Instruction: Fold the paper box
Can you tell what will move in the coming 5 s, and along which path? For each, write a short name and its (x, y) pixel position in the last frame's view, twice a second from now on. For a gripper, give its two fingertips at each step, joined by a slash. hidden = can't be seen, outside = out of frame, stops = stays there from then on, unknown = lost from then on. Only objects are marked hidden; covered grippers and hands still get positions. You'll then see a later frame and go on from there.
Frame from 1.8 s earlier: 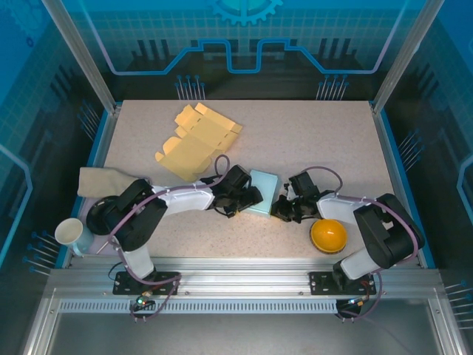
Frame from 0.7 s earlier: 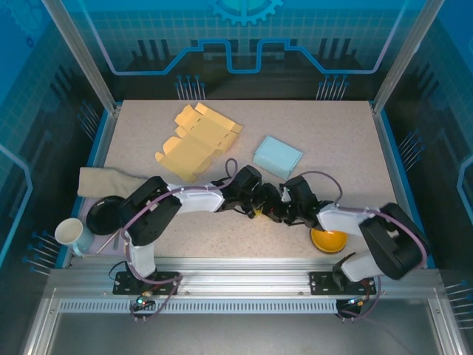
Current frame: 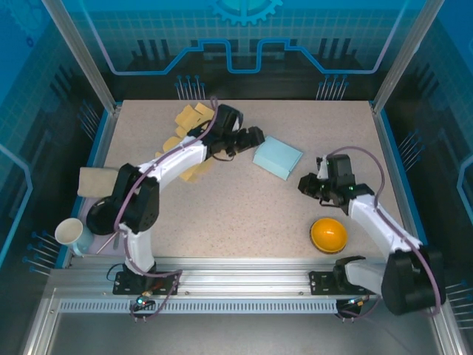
light blue paper box: (278, 158) (278, 158) (277, 160) (278, 165) (279, 169) (280, 170) (277, 178) (271, 184) (265, 188) (259, 194) (260, 195)
robot's left gripper: (244, 149)/(261, 141) (253, 149)/(269, 146) (256, 171)/(272, 167) (254, 189)/(272, 186) (259, 139)/(261, 139) (262, 154)/(262, 154) (263, 169)/(263, 169) (252, 187)/(252, 187) (246, 187)/(246, 187) (235, 176)/(247, 175) (248, 171)/(260, 171)
robot's right gripper: (299, 185)/(301, 185) (303, 164)/(304, 165) (297, 152)/(299, 152) (295, 152)/(298, 153) (305, 164)/(306, 164) (304, 171)/(304, 171) (296, 173)/(296, 174) (280, 175)/(280, 175) (279, 188)/(279, 188) (282, 197)/(282, 197) (283, 197)/(283, 197)

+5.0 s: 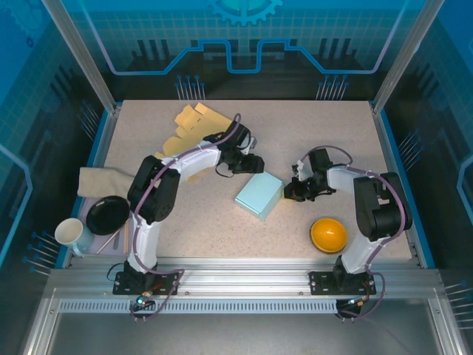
light blue paper box: (260, 195) (261, 195) (260, 189) (263, 189) (268, 191) (267, 189) (268, 189) (270, 194) (271, 199) stops
robot's left gripper: (249, 171)/(261, 171) (254, 178)/(263, 178) (260, 172)/(266, 173) (266, 166)/(272, 167) (268, 174)/(274, 175) (267, 172)/(273, 173) (267, 170)/(273, 171) (264, 177)/(271, 177) (257, 181)/(268, 181) (238, 198)/(251, 197) (248, 208)/(261, 208)
robot's right gripper: (283, 197)/(283, 197) (285, 193)/(285, 193) (282, 193)/(282, 193) (281, 194)/(281, 194) (291, 193)/(291, 193) (286, 189)/(286, 189) (289, 185)/(289, 185) (293, 192)/(294, 192) (305, 192)/(305, 192) (292, 210)/(292, 210) (285, 223)/(285, 223)

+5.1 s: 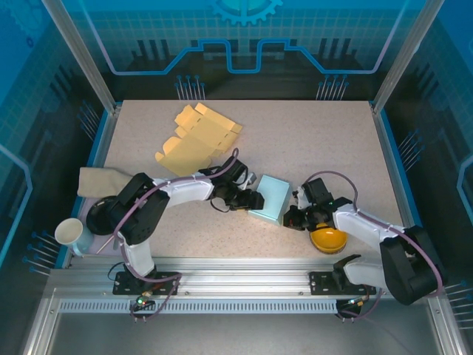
light blue paper box: (270, 200) (269, 199) (263, 195) (252, 187) (247, 179) (251, 180) (254, 182) stops
robot's left gripper: (249, 209)/(262, 209) (249, 212)/(261, 211) (245, 210)/(257, 208) (235, 205)/(246, 201) (227, 195)/(238, 190) (230, 193)/(241, 188) (231, 196)/(244, 191) (228, 176)/(243, 171) (238, 166)/(252, 162) (241, 167)/(255, 162) (244, 168)/(257, 163)
robot's right gripper: (284, 223)/(284, 223) (279, 221)/(279, 221) (273, 218)/(273, 218) (262, 206)/(262, 206) (250, 199)/(250, 199) (256, 198)/(256, 198) (265, 208)/(265, 208) (285, 191)/(285, 191) (280, 176)/(280, 176) (277, 175)/(277, 175) (274, 174)/(274, 174)

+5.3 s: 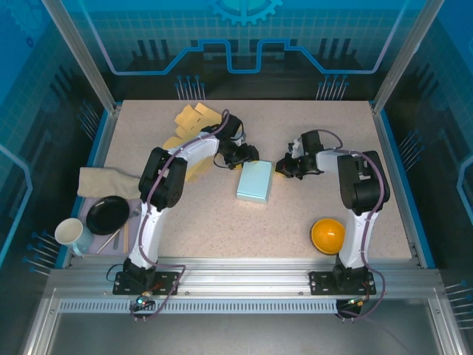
light blue paper box: (255, 181) (254, 180) (254, 180) (253, 178) (252, 176) (253, 182) (255, 188) (256, 190) (258, 191) (261, 190) (274, 182)
robot's left gripper: (245, 167)/(258, 163) (246, 166)/(258, 162) (249, 166)/(261, 162) (251, 164)/(262, 161) (254, 158)/(265, 155) (258, 164)/(268, 161) (260, 171)/(272, 168) (250, 167)/(264, 163) (230, 185)/(245, 179) (241, 202)/(254, 195) (252, 193)/(263, 187)
robot's right gripper: (273, 171)/(273, 171) (272, 171)/(272, 171) (272, 171)/(272, 171) (272, 171)/(272, 171) (272, 171)/(272, 171) (276, 183)/(276, 183) (280, 192)/(280, 193) (285, 186)/(288, 187) (275, 166)/(285, 163) (266, 174)/(275, 170) (281, 173)/(291, 171)

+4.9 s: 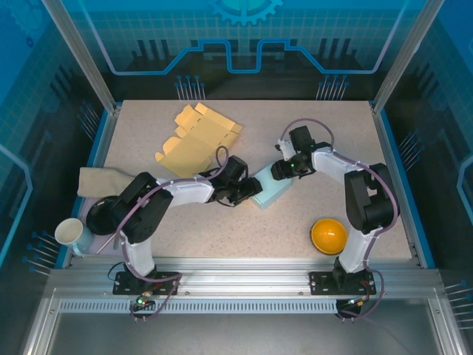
light blue paper box: (269, 186) (293, 170) (301, 157) (302, 152) stops
flat yellow cardboard box blank: (198, 142) (198, 142) (198, 142) (198, 142) (198, 142) (198, 144) (196, 152) (218, 181) (225, 230) (227, 228) (230, 226)
robot's left gripper: (248, 197)/(259, 191) (270, 172)/(281, 167) (282, 153)/(293, 149) (272, 148)/(285, 143) (217, 134)/(232, 128) (225, 139)/(239, 141) (231, 145)/(231, 145) (241, 162)/(241, 162) (250, 191)/(261, 191) (186, 180)/(200, 175) (181, 213)/(195, 207)
robot's right gripper: (275, 175)/(284, 172) (302, 165)/(312, 167) (315, 150)/(324, 153) (318, 137)/(329, 140) (291, 145)/(305, 143) (282, 162)/(295, 158) (292, 160)/(306, 157) (291, 163)/(305, 161) (285, 167)/(299, 164) (255, 174)/(265, 167) (242, 181)/(250, 174)

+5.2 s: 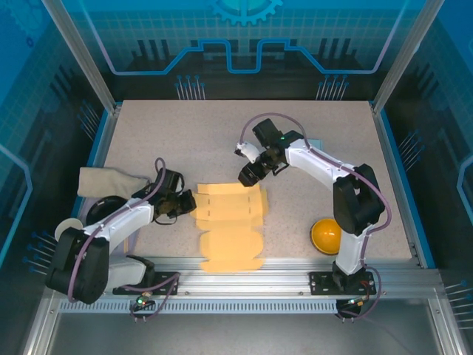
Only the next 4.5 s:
flat yellow cardboard box blank: (231, 226) (246, 200) (245, 193) (245, 193) (248, 197) (254, 201) (254, 202) stops
robot's left gripper: (192, 205)/(193, 205) (210, 181)/(210, 182) (209, 176)/(209, 177) (209, 175)/(209, 175) (194, 171)/(210, 179) (204, 156)/(220, 169) (216, 165)/(229, 180) (225, 167)/(235, 184) (235, 177)/(238, 182) (227, 166)/(237, 180)
robot's right gripper: (241, 182)/(249, 174) (251, 156)/(254, 143) (264, 152)/(263, 142) (266, 158)/(265, 152) (270, 160)/(270, 160) (267, 161)/(267, 161) (267, 163)/(267, 163) (266, 165)/(266, 165) stops

